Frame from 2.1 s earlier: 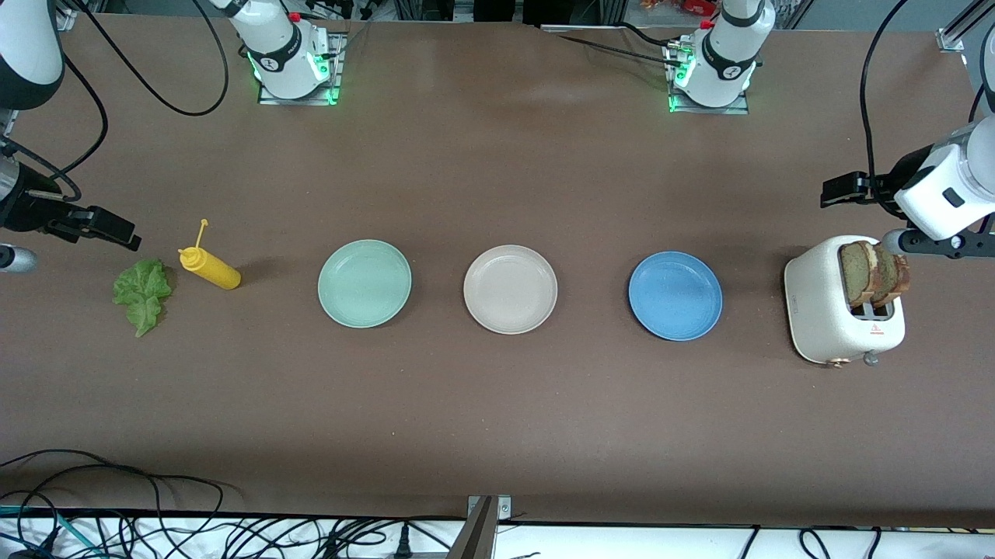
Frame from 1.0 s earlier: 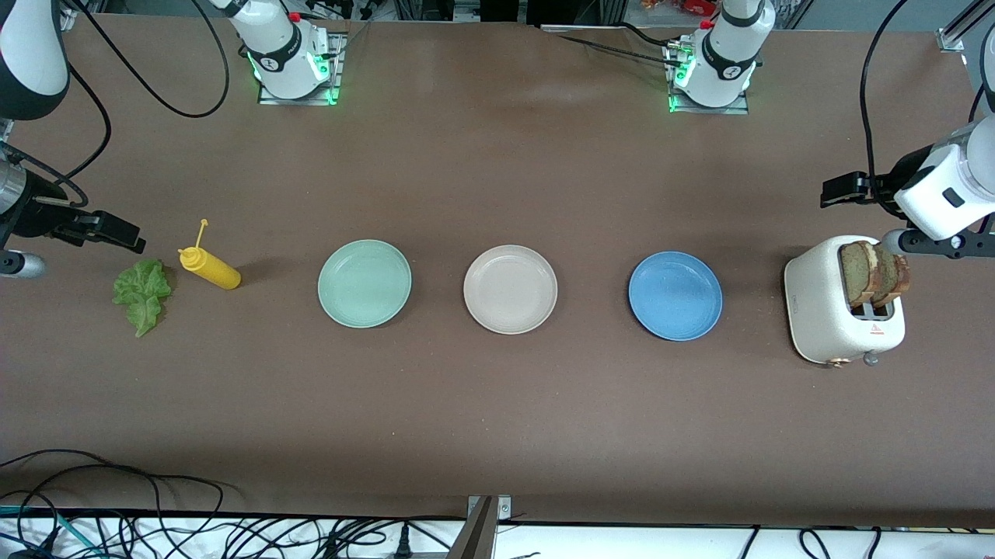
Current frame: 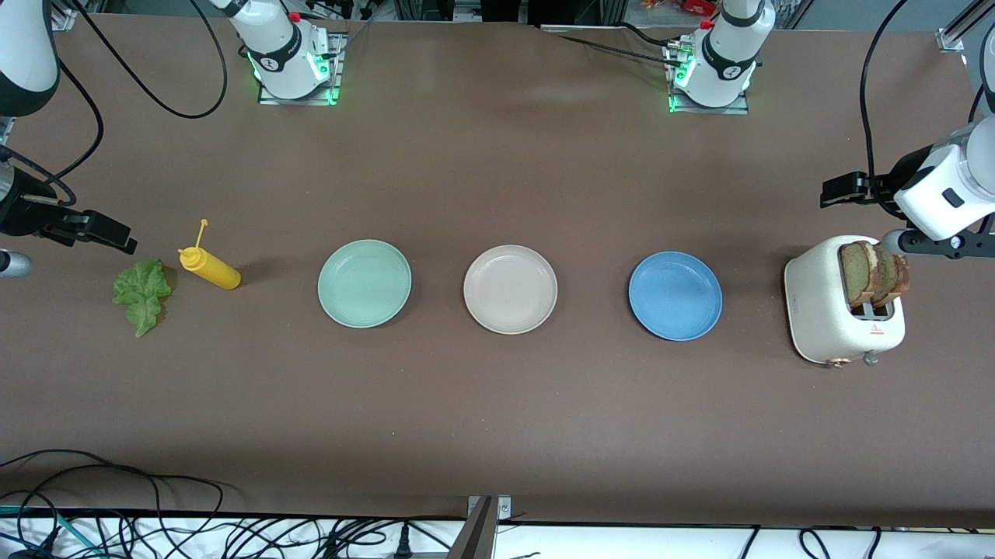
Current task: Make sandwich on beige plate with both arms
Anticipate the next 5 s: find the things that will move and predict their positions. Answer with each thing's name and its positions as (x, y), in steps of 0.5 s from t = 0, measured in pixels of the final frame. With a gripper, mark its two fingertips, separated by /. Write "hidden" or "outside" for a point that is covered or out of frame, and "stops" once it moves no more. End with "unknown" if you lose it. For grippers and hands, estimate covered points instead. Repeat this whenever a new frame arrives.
robot's left gripper: (824, 200)/(885, 204) (824, 200)/(885, 204) (824, 200)/(885, 204) (823, 201)/(883, 205) (821, 202)/(881, 206) (819, 204)/(878, 208) (819, 207)/(878, 210) (829, 216)/(887, 217) (832, 237)/(887, 235) (844, 249)/(897, 245) (862, 253)/(913, 248)
robot's right gripper: (74, 241)/(129, 248) (75, 241)/(131, 248) (78, 241)/(133, 248) (80, 237)/(135, 244) (81, 237)/(136, 244) (59, 237)/(113, 243) (37, 234)/(91, 239) (38, 235)/(93, 239) (43, 236)/(98, 240) stops

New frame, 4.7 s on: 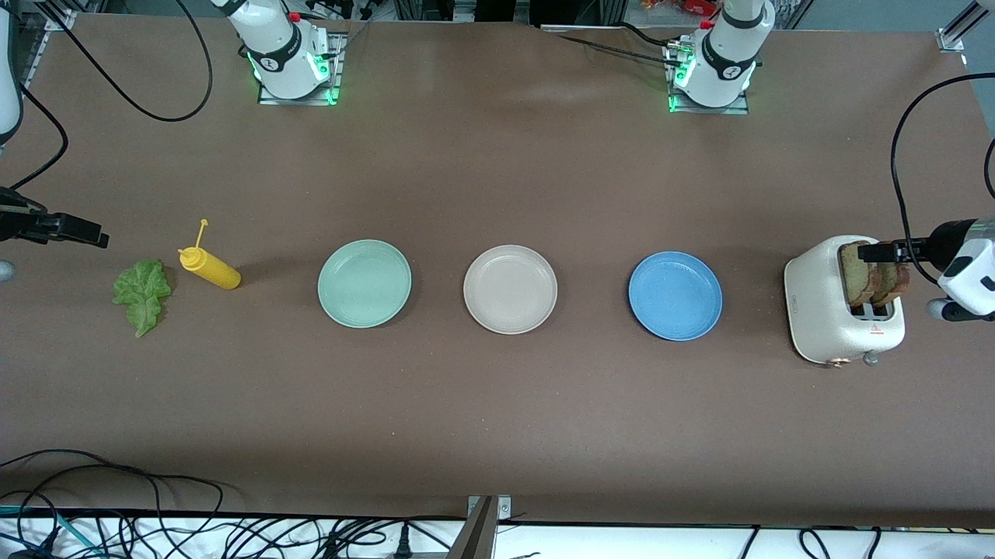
robot's left gripper: (861, 251)/(913, 247) (856, 259)/(907, 254) (845, 256)/(894, 251) (836, 254)/(882, 250) (833, 254)/(876, 251) (833, 253)/(874, 252) (845, 250)/(864, 250) (853, 250)/(857, 250) (854, 250)/(858, 250) (872, 245)/(877, 245) (881, 230)/(886, 230)

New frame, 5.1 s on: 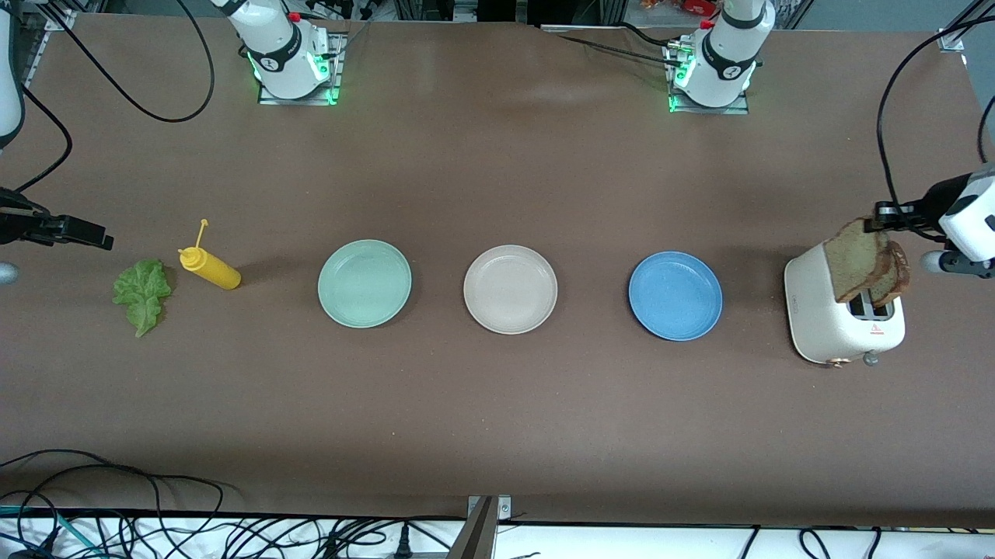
slice of brown bread: (857, 259) (716, 261) (667, 279) (619, 297) (577, 313) (562, 317) (534, 325) (518, 317) (509, 304) (501, 296) (499, 288)
robot's left gripper: (864, 226)/(868, 227) (736, 232)/(739, 233) (652, 262)/(654, 263) (604, 278)/(607, 279) (593, 287)/(595, 287) (583, 289)/(584, 289) (546, 298)/(547, 299) (532, 290)/(533, 291) (522, 278)/(523, 279) (513, 269)/(515, 271) (514, 263)/(515, 264)

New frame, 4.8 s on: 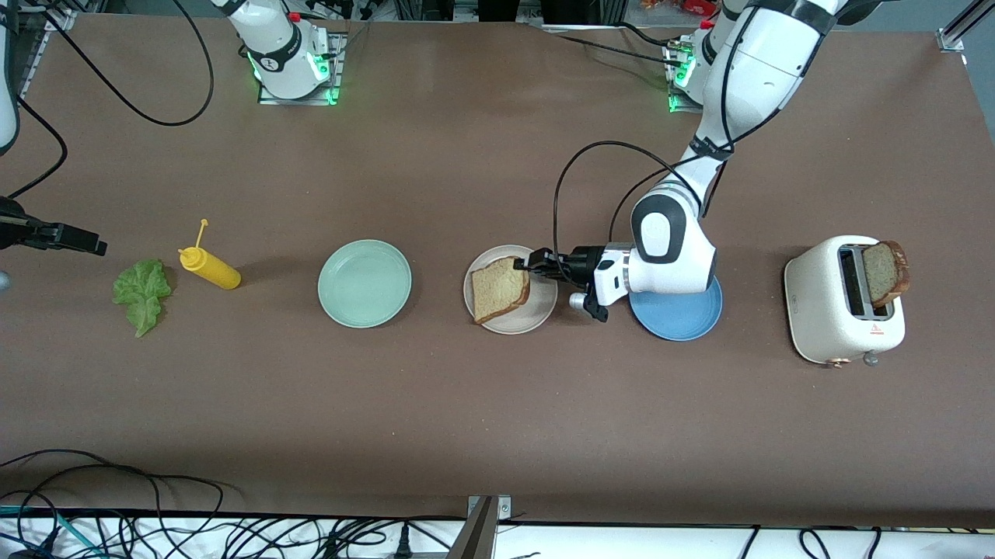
robot's left gripper: (514, 264)/(516, 265) (513, 260)/(515, 262) (516, 261)/(525, 268) (538, 268)/(557, 283) (563, 277)/(584, 290) (624, 290)/(654, 296) (697, 299)/(731, 303) (777, 287)/(819, 291) (825, 287)/(877, 291) (853, 289)/(905, 292) (862, 287)/(914, 290)
robot's right gripper: (47, 243)/(100, 249) (37, 239)/(87, 249) (37, 244)/(89, 255) (56, 273)/(104, 277) (76, 288)/(123, 290) (89, 291)/(134, 292) (91, 297)/(137, 295) (31, 269)/(80, 267) (46, 262)/(92, 259) (57, 272)/(103, 267) (69, 286)/(112, 280)

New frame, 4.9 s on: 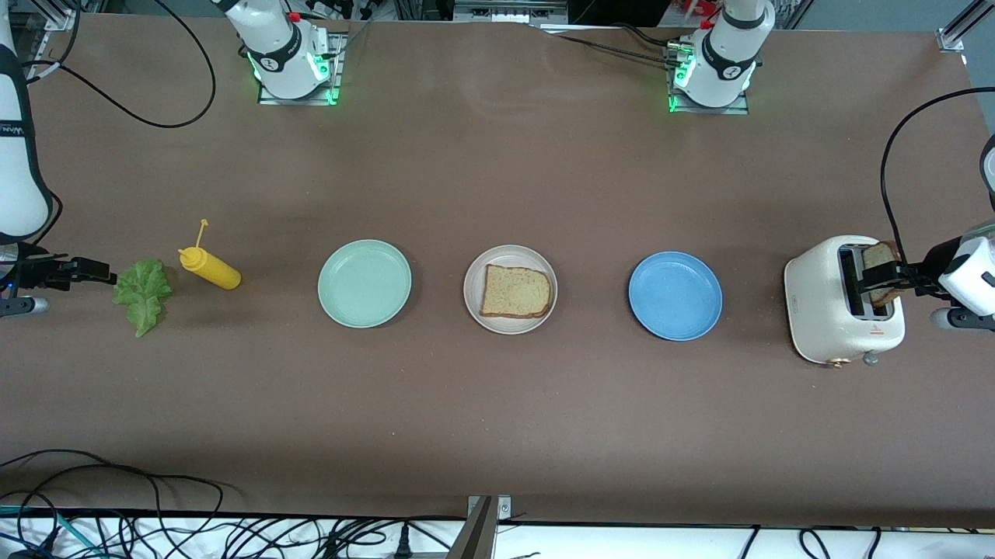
green lettuce leaf: (141, 293) (141, 293) (141, 293) (141, 293) (141, 293) (141, 293) (141, 293) (132, 292) (120, 290) (70, 287) (18, 284)
robot's right gripper: (70, 285)/(113, 279) (71, 284)/(113, 278) (57, 282)/(96, 278) (63, 280)/(98, 281) (95, 300)/(131, 302) (118, 306)/(155, 307) (120, 310)/(159, 309) (134, 310)/(151, 310) (122, 310)/(125, 310) (52, 297)/(55, 297) outside/(2, 303)

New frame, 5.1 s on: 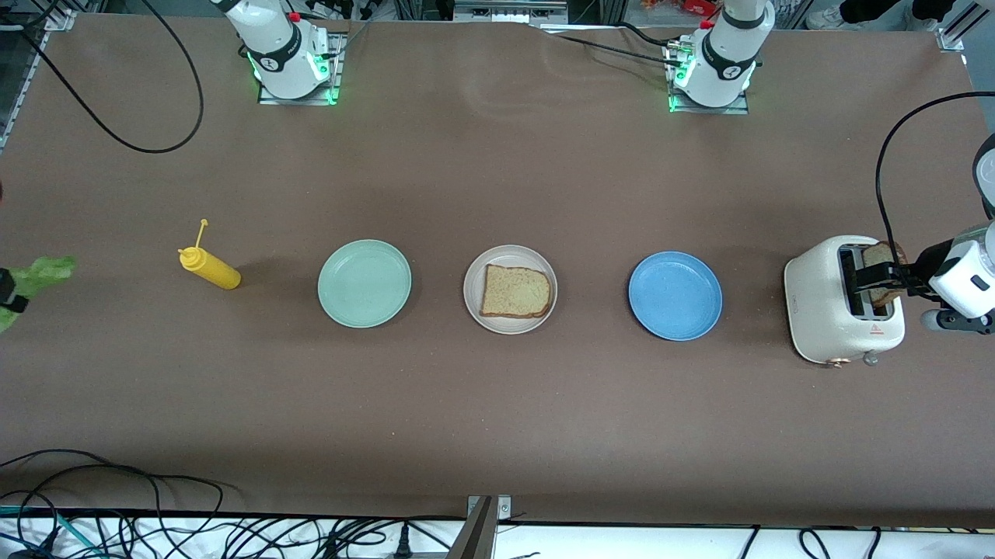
green lettuce leaf: (26, 289) (131, 295) (280, 294) (449, 289) (505, 287) (510, 287) (508, 290) stops
robot's right gripper: (19, 306)/(23, 306) (118, 315)/(122, 314) (291, 314)/(295, 314) (448, 309)/(450, 309) (503, 304)/(505, 305) (506, 304)/(508, 306) (502, 306)/(506, 309) (489, 298)/(512, 317) (434, 312)/(472, 327) (322, 327)/(371, 333) (287, 329)/(339, 337)

